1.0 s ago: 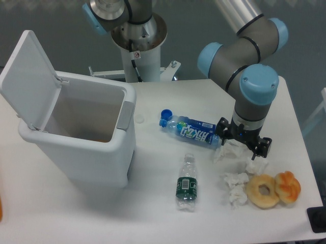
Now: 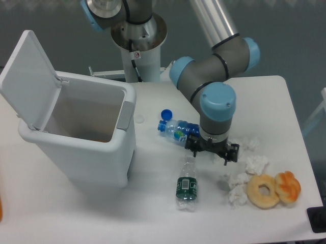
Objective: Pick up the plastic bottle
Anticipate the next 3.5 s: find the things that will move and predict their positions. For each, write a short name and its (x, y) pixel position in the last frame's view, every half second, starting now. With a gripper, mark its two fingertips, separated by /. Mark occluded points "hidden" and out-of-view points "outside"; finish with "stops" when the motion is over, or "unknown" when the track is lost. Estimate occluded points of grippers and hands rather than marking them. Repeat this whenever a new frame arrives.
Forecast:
clear plastic bottle with green label: (187, 184) (187, 184) (187, 184) (187, 184) (190, 186) (198, 192) (206, 198) (210, 202)
gripper: (224, 164)/(196, 157) (211, 157)/(184, 151) (199, 163)/(174, 157) (198, 163)/(175, 158) (194, 162)/(178, 158) (192, 161)/(185, 159) (207, 175)/(205, 174) (231, 176)/(229, 175)

